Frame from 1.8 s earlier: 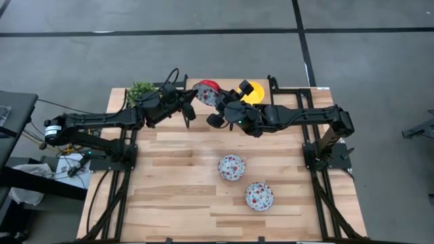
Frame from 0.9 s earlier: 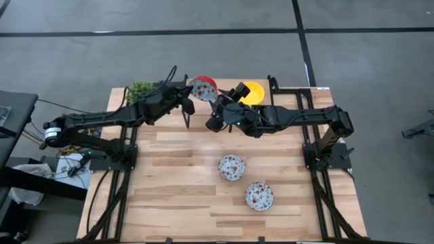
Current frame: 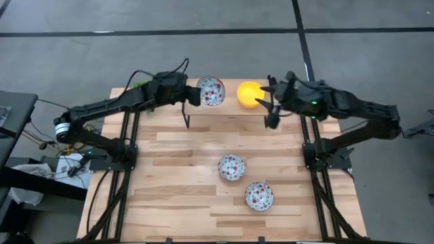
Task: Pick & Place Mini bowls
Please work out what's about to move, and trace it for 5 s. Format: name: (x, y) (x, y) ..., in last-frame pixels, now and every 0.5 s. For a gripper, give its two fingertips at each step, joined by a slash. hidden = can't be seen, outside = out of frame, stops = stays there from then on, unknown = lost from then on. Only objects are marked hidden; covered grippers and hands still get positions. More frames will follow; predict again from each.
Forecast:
red floral-patterned bowl: (210, 91) (212, 89) (210, 87) (212, 80) (210, 88) (210, 90) stops
robot's right gripper: (256, 99)/(260, 89) (267, 113)/(268, 103) (265, 118)/(266, 108) (269, 123)/(269, 112) stops

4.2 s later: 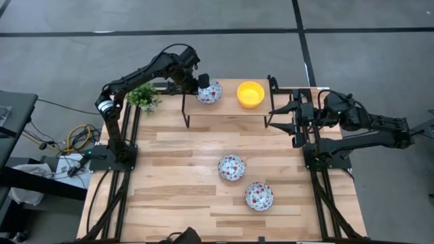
robot's left gripper: (197, 95)/(198, 95) (198, 94)/(199, 93) (196, 92)/(200, 91) (193, 89)/(198, 89) (201, 123)/(206, 127) (214, 150)/(218, 154) (215, 158)/(217, 162) (218, 162)/(221, 165) (222, 157)/(225, 160) (222, 153)/(225, 155) (219, 156)/(224, 157)
robot's right gripper: (270, 124)/(269, 114) (270, 124)/(269, 114) (269, 125)/(269, 115) (273, 122)/(273, 112) (293, 120)/(292, 112) (295, 128)/(293, 120) (292, 129)/(291, 122) (292, 129)/(291, 122) (292, 129)/(291, 122) (292, 127)/(291, 120) (292, 125)/(291, 118)

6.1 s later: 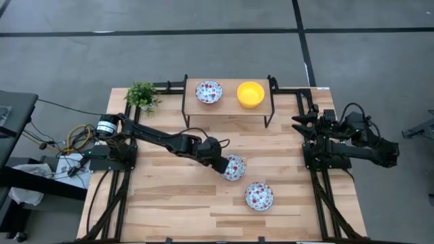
red floral-patterned bowl: (231, 167) (231, 167) (231, 167) (231, 167) (231, 167) (231, 167) (231, 162) (230, 155) (230, 148) (217, 112) (207, 82)
robot's left gripper: (217, 162)/(221, 164) (219, 162)/(223, 164) (219, 161)/(223, 163) (216, 162)/(221, 164) (217, 163)/(222, 165) (219, 164)/(223, 166) (221, 163)/(222, 164) (222, 164)/(222, 164) (221, 143)/(221, 143) (205, 106)/(205, 106) (193, 78)/(193, 78)

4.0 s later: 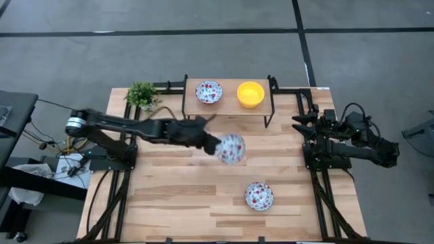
red floral-patterned bowl: (230, 148) (217, 112) (207, 82) (210, 76) (208, 86) (208, 87) (208, 89) stops
robot's left gripper: (221, 143)/(221, 143) (205, 106)/(205, 106) (193, 78)/(193, 78) (198, 75)/(198, 75) (197, 85)/(197, 85) (196, 86)/(196, 86) (196, 89)/(196, 89) (198, 89)/(199, 89) stops

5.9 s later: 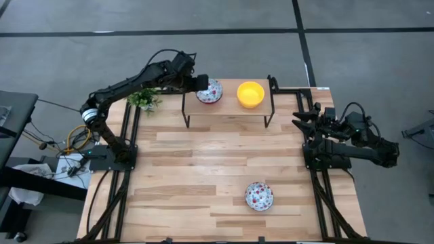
robot's left gripper: (199, 89)/(201, 89) (213, 81)/(215, 81) (227, 93)/(228, 93) (226, 96)/(226, 96) (224, 98)/(224, 98) (223, 95)/(223, 95) (221, 103)/(221, 103) (219, 97)/(219, 97) (219, 98)/(219, 98) (215, 92)/(216, 92) (200, 93)/(200, 93)

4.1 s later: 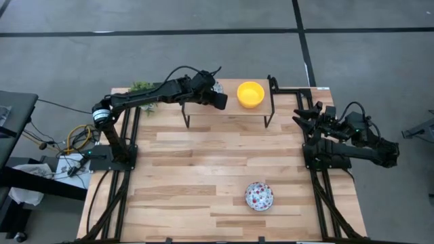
robot's left gripper: (219, 98)/(219, 98) (209, 91)/(209, 91) (200, 93)/(200, 93) (203, 89)/(203, 89) (218, 125)/(219, 125) (213, 166)/(213, 166) (205, 168)/(205, 168) (186, 160)/(186, 161) stops
robot's right gripper: (292, 117)/(293, 111) (292, 117)/(293, 111) (292, 117)/(293, 111) (292, 117)/(293, 111) (293, 116)/(293, 111) (293, 121)/(292, 117) (291, 137)/(286, 132) (278, 161)/(275, 158) (287, 172)/(288, 168) (275, 189)/(276, 185) (271, 190)/(273, 187)

